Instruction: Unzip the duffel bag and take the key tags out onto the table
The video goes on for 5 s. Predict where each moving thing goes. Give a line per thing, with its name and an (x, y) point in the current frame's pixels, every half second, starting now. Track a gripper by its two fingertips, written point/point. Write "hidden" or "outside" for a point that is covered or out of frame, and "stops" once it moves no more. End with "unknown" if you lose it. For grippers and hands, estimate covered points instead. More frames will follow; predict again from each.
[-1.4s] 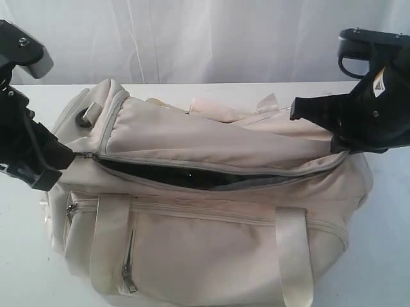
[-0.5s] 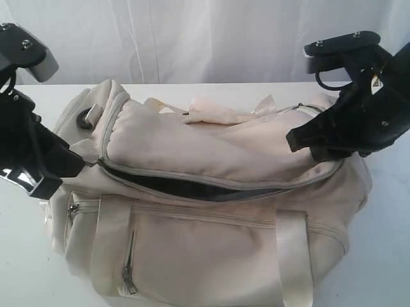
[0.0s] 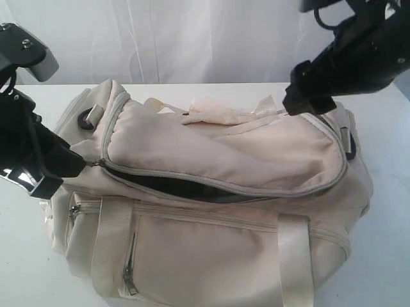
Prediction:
robot's left gripper: (65, 151)/(86, 167) (65, 151)/(86, 167) (65, 151)/(86, 167) (75, 132)/(96, 148) (92, 95)/(113, 107) (119, 73)/(137, 82) (111, 73)/(135, 79) (70, 36)/(106, 46) (37, 117)/(39, 118) (30, 172)/(32, 173) (28, 171)/(31, 172)
robot's right gripper: (289, 112)/(335, 90) (149, 182)/(158, 112) (123, 206)/(129, 175) (128, 194)/(129, 190) (127, 194)/(128, 191) (130, 200)/(131, 196) (132, 199)/(133, 195) (132, 205)/(133, 201) (143, 199)/(156, 145) (203, 219)/(205, 170) (195, 204)/(198, 170)

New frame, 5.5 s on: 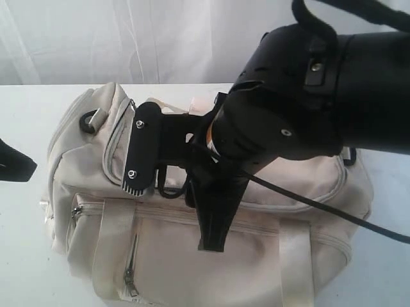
beige duffel bag: (208, 195) (208, 195) (208, 195) (208, 188) stops
robot's left gripper: (30, 171)/(32, 171) (30, 171)/(32, 171) (34, 167)/(36, 168) (42, 168)/(44, 168) (48, 169)/(50, 170) (52, 173)/(54, 174) (56, 173)/(58, 174) (63, 170)/(65, 171) (64, 173)/(65, 174) stops
robot's right gripper: (197, 201)/(201, 169) (200, 194)/(205, 162) (207, 140)/(207, 138) (212, 65)/(212, 64) (220, 65)/(233, 43) (242, 10)/outside (244, 57)/(283, 25) (227, 97)/(264, 75) (199, 73)/(217, 66) (194, 149)/(195, 149) (272, 89)/(272, 89)

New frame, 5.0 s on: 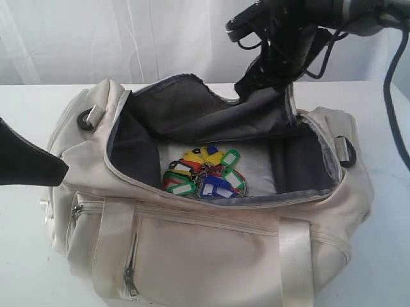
bunch of colourful key tags: (204, 174) (204, 174) (204, 174) (204, 174) (204, 174) (204, 179) (204, 180) (205, 179) (205, 180) (204, 168) (197, 160)
robot's left gripper: (63, 173)/(65, 175) (64, 174)/(66, 175) (64, 174)/(66, 175) (106, 140)/(107, 141) (214, 144)/(216, 145) (222, 235)/(223, 237) (227, 189)/(228, 191) (218, 171)/(241, 214) (225, 185)/(244, 215) (232, 190)/(237, 197) (218, 154)/(224, 162)
robot's right gripper: (272, 89)/(272, 89) (314, 33)/(314, 33) (396, 82)/(396, 82) (408, 73)/(408, 73) stops

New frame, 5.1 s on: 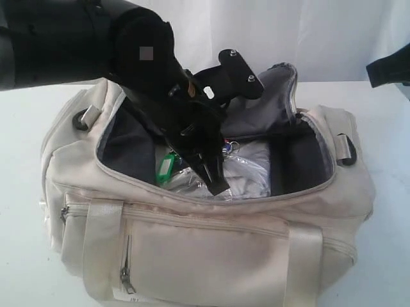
bunch of colourful key tags: (195, 159) (194, 161) (195, 177) (196, 179) (193, 177) (186, 172) (185, 165) (178, 142) (134, 98) (63, 71) (26, 97)
robot's left gripper: (218, 153)/(223, 161) (214, 158)/(220, 165) (202, 175)/(220, 199) (184, 163)/(195, 189) (187, 167)/(188, 169) (187, 132)/(188, 135) (189, 130)/(190, 132) (188, 93)/(188, 96) (143, 44)/(145, 47) outside outside

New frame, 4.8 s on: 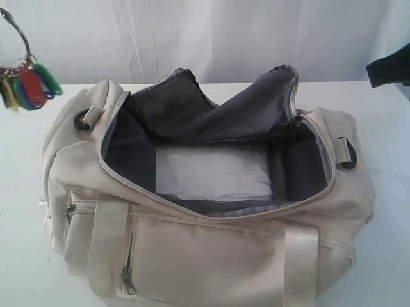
bunch of colourful key tags: (27, 78) (25, 126) (24, 173) (23, 209) (23, 227) (25, 229) (23, 222) (20, 218) stops
robot's left gripper: outside outside (4, 134)/(6, 137) (18, 159)/(20, 161) (33, 176)/(35, 178) (48, 174)/(50, 176) (49, 162)/(60, 175) (29, 134)/(48, 151) outside outside outside

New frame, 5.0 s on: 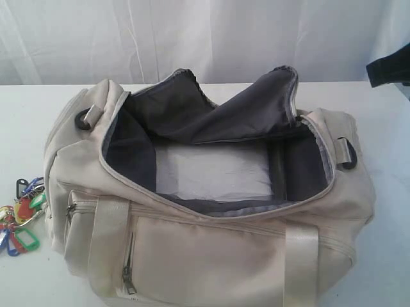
robot's right gripper: (409, 74)/(409, 74) (394, 74)/(394, 74) outside outside outside (409, 240)/(409, 240) outside outside stops

